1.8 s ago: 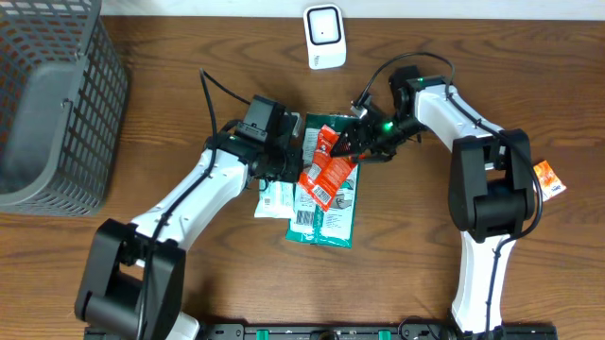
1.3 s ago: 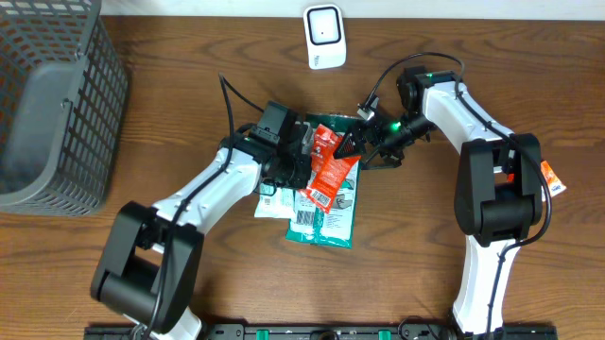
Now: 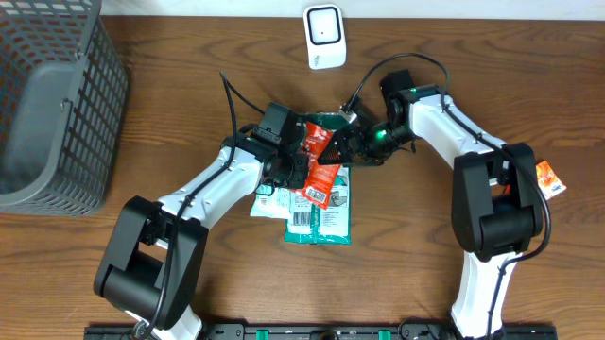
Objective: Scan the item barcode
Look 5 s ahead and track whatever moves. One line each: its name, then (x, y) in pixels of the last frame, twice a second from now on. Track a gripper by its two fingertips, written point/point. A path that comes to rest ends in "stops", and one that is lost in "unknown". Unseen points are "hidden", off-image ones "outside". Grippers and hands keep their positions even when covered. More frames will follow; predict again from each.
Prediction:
red snack bag: (320, 164) (315, 163) (313, 162) (312, 161) (311, 161) (308, 160) (308, 150) (308, 148) (305, 148) (298, 151) (298, 152)
robot's left gripper: (300, 175)/(303, 176) (298, 174)/(301, 175) (297, 173)/(300, 174) (297, 173)/(300, 173) (297, 173)/(300, 173) (296, 170)/(300, 170) (272, 136)/(303, 140) (288, 135)/(312, 144) (292, 133)/(314, 143) (293, 133)/(311, 141) (299, 135)/(302, 136)
robot's right gripper: (318, 162)/(341, 165) (306, 166)/(332, 165) (303, 161)/(330, 159) (306, 161)/(318, 161) (307, 163)/(315, 162) (308, 161)/(308, 161) (312, 154)/(312, 154) (315, 151)/(315, 151) (314, 151)/(314, 151) (304, 157)/(304, 157) (303, 155)/(303, 155)

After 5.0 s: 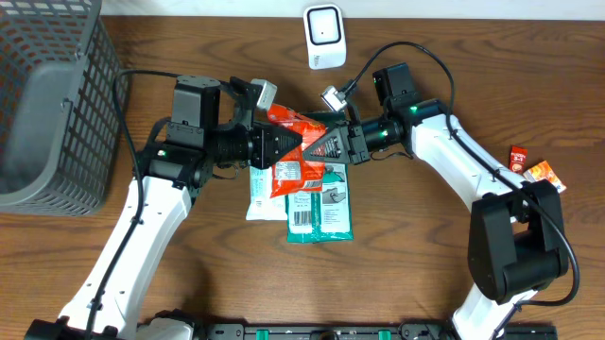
red snack bag: (298, 152) (298, 150) (295, 123) (311, 84) (325, 57) (334, 39) (342, 21) (348, 15) (352, 69) (356, 122) (381, 155)
robot's left gripper: (299, 135)/(302, 136) (298, 131)/(302, 133) (297, 100)/(303, 101) (320, 52)/(327, 55) (334, 23)/(339, 28) (340, 8)/(342, 13) (333, 6)/(334, 11) (341, 9)/(342, 14) (339, 6)/(342, 11) (342, 87)/(348, 89) (387, 142)/(392, 144)
robot's right gripper: (303, 155)/(303, 155) (314, 149)/(310, 144) (364, 161)/(379, 169) (410, 185)/(449, 196) (415, 186)/(456, 195) (416, 186)/(456, 195) (416, 186)/(456, 195) (416, 186)/(456, 195) (416, 186)/(456, 195) (409, 183)/(448, 198) (435, 171)/(465, 196)

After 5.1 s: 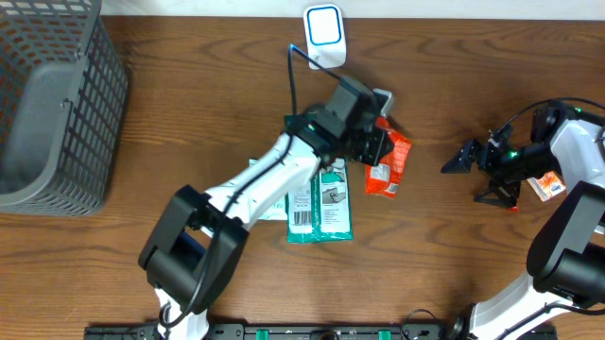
red snack bag: (389, 159) (403, 186) (403, 187) (404, 188) (405, 188) (427, 196) (450, 209) (466, 212) (484, 208) (498, 206) (498, 206)
robot's left gripper: (389, 142)/(394, 144) (394, 163)/(414, 172) (369, 132)/(401, 142) (280, 143)/(282, 143) (275, 162)/(277, 162) (275, 161)/(278, 161) (275, 161)/(278, 161) (274, 160)/(280, 160) (275, 159)/(280, 159) (284, 161)/(289, 162) (290, 175)/(295, 175)
robot's right gripper: (443, 171)/(472, 197) (434, 170)/(465, 193) (411, 173)/(445, 190) (361, 166)/(392, 174) (366, 175)/(366, 175) (400, 185)/(400, 185) (440, 190)/(443, 190) (402, 199)/(402, 199) (430, 226)/(434, 226) (426, 195)/(442, 196) (354, 189)/(371, 192)

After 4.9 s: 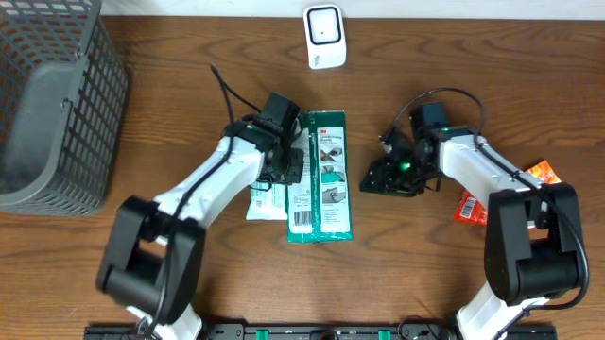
green 3M gloves package: (318, 177) (319, 177) (324, 181) (330, 181) (340, 166) (368, 133) (396, 82) (378, 32) (340, 0) (313, 2) (297, 11)
robot's left gripper: (290, 173)/(295, 173) (294, 183)/(298, 184) (304, 186)/(309, 187) (306, 186)/(311, 187) (302, 156)/(311, 157) (223, 141)/(234, 140) (164, 152)/(192, 141) stops
robot's right gripper: (361, 189)/(378, 192) (344, 193)/(360, 195) (329, 197)/(342, 200) (322, 206)/(322, 206) (336, 196)/(336, 196) (357, 183)/(357, 183) (391, 117)/(391, 117) (381, 43)/(381, 43) outside outside (311, 23)/(311, 23)

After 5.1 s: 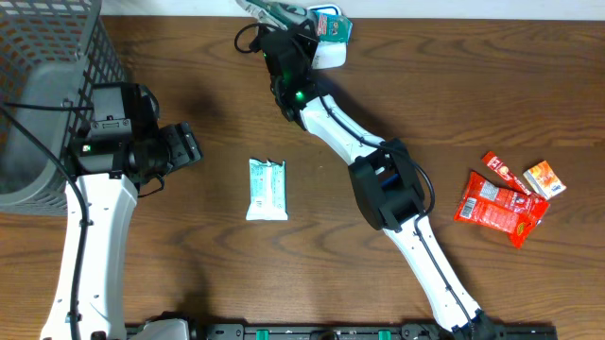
green 3M gloves package: (295, 13) (304, 12) (391, 59) (429, 102) (454, 144) stops
robot's left gripper: (160, 154)/(197, 139) (160, 154)/(197, 139) (160, 154)/(197, 139) (160, 154)/(197, 139) (160, 154)/(197, 139) (160, 154)/(197, 139) (173, 149)/(191, 142) (224, 184)/(231, 183) (247, 184)/(251, 183) (243, 184)/(247, 183) (247, 189)/(251, 188)
robot's right gripper: (310, 26)/(310, 26) (315, 20)/(315, 20) (401, 63)/(401, 63) (451, 145)/(457, 144) (454, 156)/(499, 159) (373, 126)/(402, 136) (299, 154)/(330, 152) (283, 157)/(311, 154) (278, 161)/(304, 158) (276, 180)/(299, 178) (270, 187)/(291, 185)

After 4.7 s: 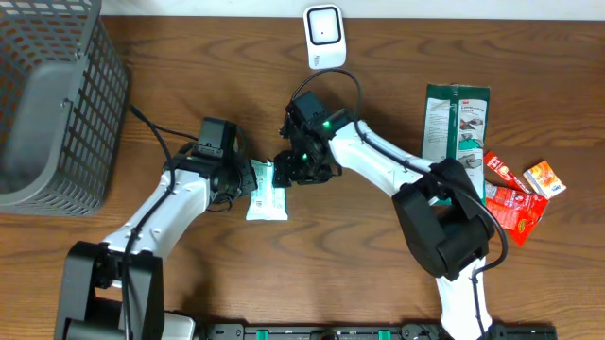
pale mint wipes packet: (268, 190) (267, 190) (267, 190) (267, 190) (266, 189) (267, 188) (280, 175) (307, 151) (329, 60) hidden hidden
robot's left gripper: (244, 183)/(248, 182) (248, 188)/(252, 186) (236, 183)/(243, 181) (252, 183)/(259, 181) (252, 185)/(258, 182) (249, 180)/(257, 177) (204, 163)/(224, 154) (153, 178)/(185, 156) stops
robot's right gripper: (274, 185)/(297, 183) (267, 189)/(283, 189) (266, 192)/(283, 192) (270, 185)/(290, 186) (268, 186)/(277, 186) (272, 184)/(272, 184) (283, 180)/(283, 180) (310, 144)/(310, 144) (345, 51)/(345, 51) outside outside

